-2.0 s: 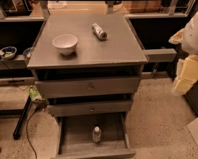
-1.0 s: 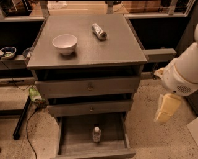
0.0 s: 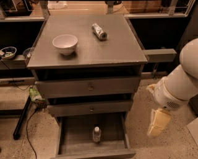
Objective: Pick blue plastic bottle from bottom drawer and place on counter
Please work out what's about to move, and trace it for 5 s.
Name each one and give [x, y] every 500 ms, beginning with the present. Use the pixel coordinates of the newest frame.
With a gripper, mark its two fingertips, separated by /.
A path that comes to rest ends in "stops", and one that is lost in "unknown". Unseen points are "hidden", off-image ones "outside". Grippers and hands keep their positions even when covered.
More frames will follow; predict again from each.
robot gripper: [152, 135]/[147, 88] [143, 134]/[141, 91] [134, 132]/[134, 95] [133, 136]/[133, 99] [131, 139]/[131, 102] [126, 146]/[128, 111] [125, 152]/[125, 120] [123, 151]/[124, 119] [119, 146]/[121, 116] [115, 140]/[118, 112] [114, 143]/[117, 116]

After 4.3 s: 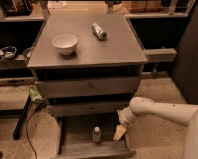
robot gripper: [116, 139]/[118, 111] [115, 142]/[117, 114] [113, 144]/[115, 118] [110, 147]/[112, 122] [108, 150]/[110, 125] [106, 147]/[108, 123] [104, 144]/[105, 120] [102, 142]/[103, 118] [101, 141]/[103, 118] [101, 141]/[102, 118] [101, 143]/[102, 120]

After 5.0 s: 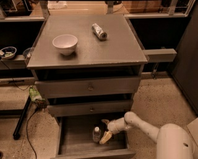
robot gripper: [101, 143]/[102, 120] [100, 145]/[101, 123] [99, 146]/[100, 124] [98, 146]/[99, 125] [96, 146]/[96, 125] [94, 143]/[94, 129] [93, 141]/[93, 130] [93, 140]/[93, 130] [93, 140]/[93, 130] [93, 138]/[93, 129] [92, 137]/[92, 127]

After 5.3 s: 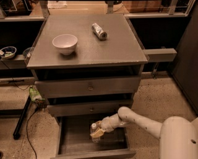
clear plastic bottle with white cap: [95, 133] [96, 131] [98, 128] [99, 127] [99, 127] [104, 122] [109, 116] [109, 114] [110, 113] [110, 110] [112, 103]
robot gripper: [92, 136]/[92, 126] [93, 134]/[93, 124] [93, 131]/[94, 122] [94, 130]/[95, 120] [94, 131]/[95, 121] [99, 125]/[99, 115] [104, 120]/[104, 108] [105, 118]/[105, 107] [106, 117]/[105, 105] [107, 113]/[106, 102] [110, 106]/[108, 95]

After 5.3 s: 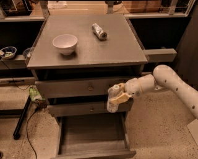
clear plastic bottle with white cap: [114, 99] [120, 95] [127, 91] [132, 82] [132, 79] [134, 67] [138, 49] [138, 46] [134, 36] [133, 32] [132, 30]
robot gripper: [111, 101]/[109, 90] [118, 97]/[116, 86] [125, 93]/[122, 82] [130, 84]/[127, 72] [130, 82]/[127, 70] [131, 69]/[128, 57] [135, 51]/[131, 39] [134, 48]/[131, 36] [131, 37]/[128, 26] [129, 33]/[127, 22] [128, 31]/[127, 20]

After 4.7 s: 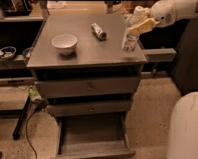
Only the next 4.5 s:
clear plastic bottle with white cap: [132, 30] [131, 31] [124, 33] [116, 35] [112, 39] [111, 38] [111, 34] [111, 34] [109, 35] [105, 37]
robot gripper: [129, 31]/[127, 20] [128, 32]/[126, 21] [121, 33]/[120, 23] [113, 34]/[112, 25] [109, 36]/[108, 29] [107, 35]/[107, 27] [107, 31]/[108, 23] [107, 31]/[107, 23] [105, 32]/[105, 24] [99, 34]/[101, 27]

